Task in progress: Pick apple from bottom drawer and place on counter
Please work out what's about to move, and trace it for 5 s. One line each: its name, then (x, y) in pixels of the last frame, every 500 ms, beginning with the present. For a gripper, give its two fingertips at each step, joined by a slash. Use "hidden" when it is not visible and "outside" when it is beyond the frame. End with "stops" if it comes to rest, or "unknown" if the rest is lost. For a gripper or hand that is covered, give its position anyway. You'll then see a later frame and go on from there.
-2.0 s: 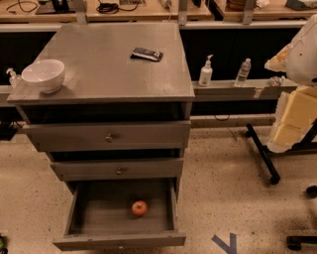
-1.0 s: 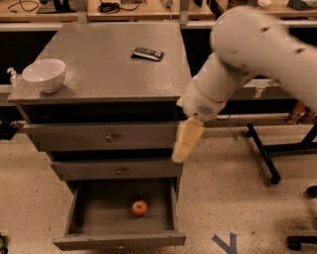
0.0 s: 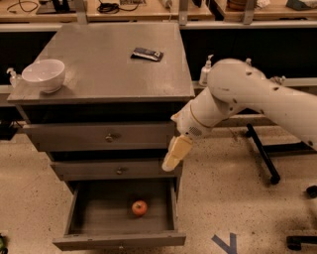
robot gripper: (172, 118)/(166, 168) (168, 135)/(158, 183) (165, 142)/(155, 189) (161, 147)/(147, 194) (151, 158)/(134, 206) (151, 160)/(135, 207) (147, 167)/(132, 212) (143, 172)/(130, 217) (139, 175)/(130, 219) (136, 184)/(130, 226) (143, 182)/(135, 220)

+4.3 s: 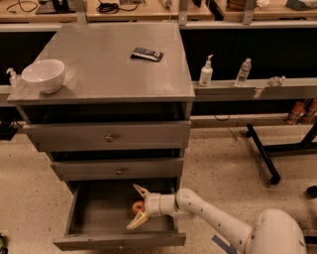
red apple: (139, 208) (139, 208) (139, 208) (139, 208) (139, 208) (140, 207) (141, 204) (143, 202) (145, 199) (147, 196) (149, 193)
robot gripper: (134, 185)/(128, 228) (141, 183)/(133, 222) (143, 183)/(135, 220) (144, 185)/(134, 221) (144, 188)/(134, 221) (143, 193)/(135, 218) (142, 194)/(136, 213) (143, 192)/(138, 212) (144, 189)/(141, 211) (145, 185)/(144, 209) (145, 182)/(147, 207)

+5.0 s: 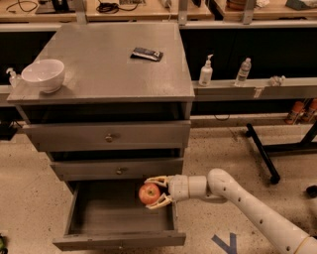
red apple: (149, 193) (162, 177) (174, 161) (181, 134) (183, 107) (183, 86) (181, 78) (176, 76) (172, 77) (171, 75) (170, 75)
robot gripper: (145, 182)/(147, 207) (156, 165)/(160, 191) (167, 148)/(174, 175) (172, 122)/(181, 149) (173, 95)/(184, 123) (176, 73)/(181, 100) (175, 66)/(176, 91) (171, 64)/(170, 87) (168, 65)/(167, 88) (167, 64)/(165, 86) (176, 55)/(172, 87)

